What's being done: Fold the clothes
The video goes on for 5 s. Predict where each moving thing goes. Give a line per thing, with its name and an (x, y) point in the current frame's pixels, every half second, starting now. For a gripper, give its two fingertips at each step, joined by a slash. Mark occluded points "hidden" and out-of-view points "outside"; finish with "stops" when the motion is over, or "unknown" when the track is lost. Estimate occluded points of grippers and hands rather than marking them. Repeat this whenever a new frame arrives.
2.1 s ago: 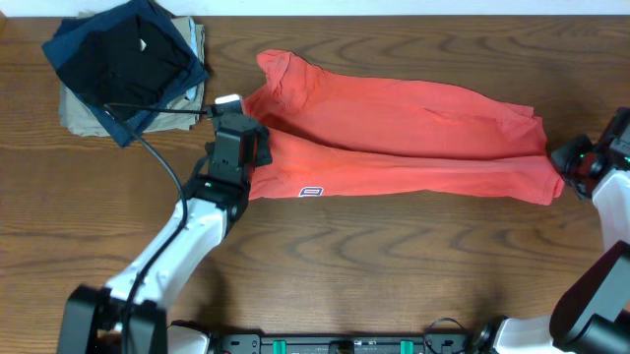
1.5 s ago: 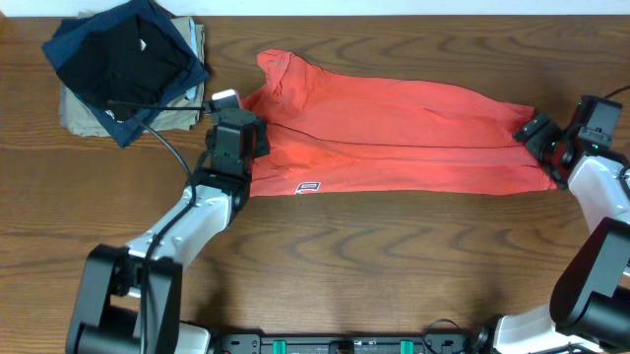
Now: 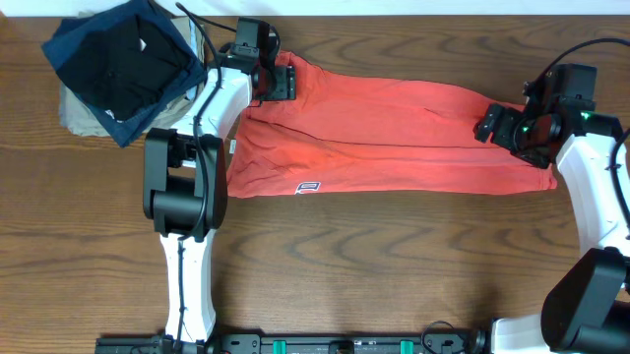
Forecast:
red T-shirt: (374, 137) (374, 137) (374, 137) (374, 138) (374, 140) (374, 140) (374, 140) (374, 140) (374, 141) (375, 146) (376, 151)
robot's left gripper: (264, 86)/(292, 86) (276, 82)/(282, 82) (276, 84)/(277, 84) (268, 74)/(269, 74) (268, 77)/(269, 77) (267, 77)/(268, 77) (268, 77)/(268, 77) (267, 77)/(268, 77) (267, 78)/(268, 78) (258, 103)/(259, 103) (256, 139)/(257, 139)
robot's right gripper: (476, 128)/(516, 146) (480, 128)/(520, 146) (496, 108)/(525, 121) (511, 124)/(539, 137) (515, 115)/(543, 129) (524, 121)/(546, 132) (522, 114)/(539, 123) (524, 124)/(526, 125) (534, 121)/(534, 121) (544, 120)/(544, 120) (543, 145)/(543, 145)

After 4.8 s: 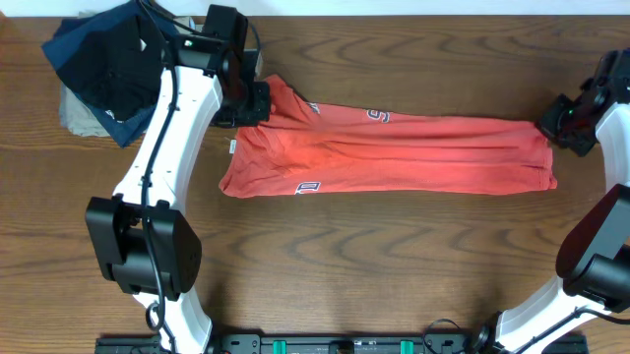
red T-shirt: (376, 150) (375, 151) (375, 151) (364, 154) (347, 159) (332, 164) (327, 165) (326, 166) (322, 169) (310, 177) (307, 179)
robot's left gripper: (256, 122)/(257, 122) (253, 166)/(260, 166) (249, 145)/(258, 145) (261, 133)/(269, 133) (246, 163)/(247, 163) (204, 187)/(205, 187) (197, 177)/(198, 177) (216, 170)/(217, 170) (206, 185)/(207, 184) (174, 193)/(175, 193) (156, 201)/(198, 175)
robot's right gripper: (547, 135)/(547, 135) (526, 144)/(553, 166) (524, 139)/(547, 157) (496, 138)/(506, 144) (489, 157)/(502, 164) (497, 168)/(500, 170) (492, 137)/(492, 137) (462, 159)/(462, 159) (466, 161)/(466, 161) (476, 152)/(487, 155) (496, 128)/(540, 146)

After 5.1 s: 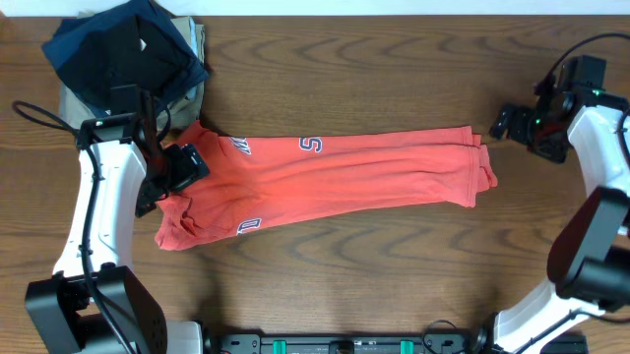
red T-shirt: (307, 179) (307, 179) (316, 179) (334, 179) (325, 178) (306, 179) stops
robot's right gripper: (491, 132)/(534, 149) (461, 153)/(491, 169) (462, 174)/(462, 174) (505, 154)/(505, 154) (445, 146)/(445, 146) (385, 156)/(385, 156) (353, 163)/(363, 162) (354, 161)/(389, 160) (350, 169)/(358, 169) (324, 181)/(346, 179) (394, 124)/(442, 130)

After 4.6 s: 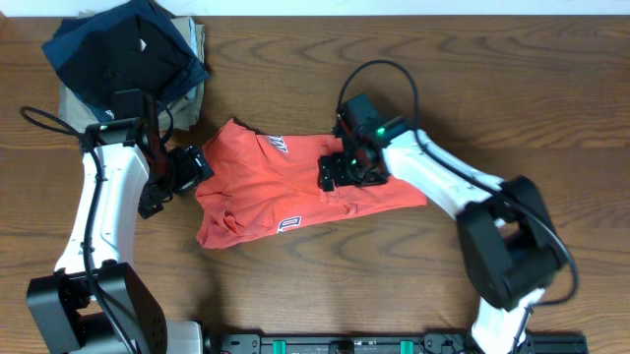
red T-shirt: (303, 180) (303, 180) (303, 180) (303, 180) (289, 188) (275, 188) (267, 185) (283, 185) (290, 185) (294, 184) (295, 184)
robot's left gripper: (165, 204)/(206, 178) (167, 193)/(207, 169) (188, 195)/(223, 175) (222, 195)/(237, 186) (229, 206)/(231, 205) (175, 182)/(177, 181) (246, 159)/(248, 159) (293, 161)/(295, 161) (319, 171)/(322, 171) (311, 183)/(337, 183) (288, 164)/(321, 163)
robot's right gripper: (320, 182)/(357, 179) (422, 122)/(471, 132) (509, 133)/(557, 158) stops

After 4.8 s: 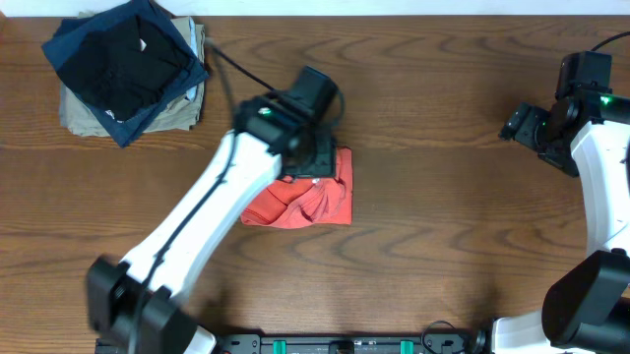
robot's left gripper: (292, 164)/(326, 164) (300, 171)/(331, 168) (309, 166)/(338, 161) (325, 152)/(336, 149) (340, 133)/(345, 132) (326, 148)/(344, 146) (302, 174)/(331, 167) (308, 161)/(335, 153) (315, 140)/(339, 131) (333, 129)/(357, 122) (354, 140)/(383, 134)

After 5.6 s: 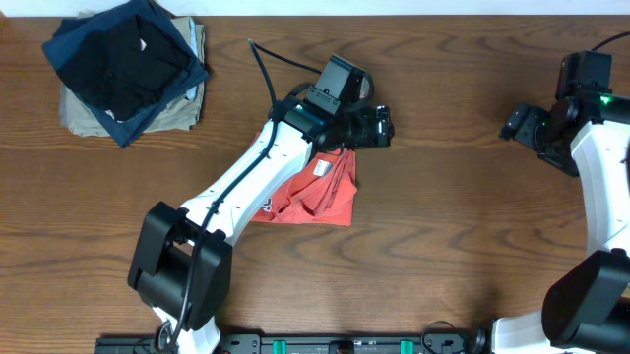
robot's left gripper: (355, 134)/(394, 132) (355, 129)/(395, 127) (357, 144)/(400, 147) (299, 183)/(348, 187) (283, 200)/(330, 204) (298, 200)/(316, 201) (317, 206)/(317, 206) (336, 203)/(337, 203) (349, 212)/(366, 215) (346, 194)/(367, 198) (347, 170)/(363, 172)

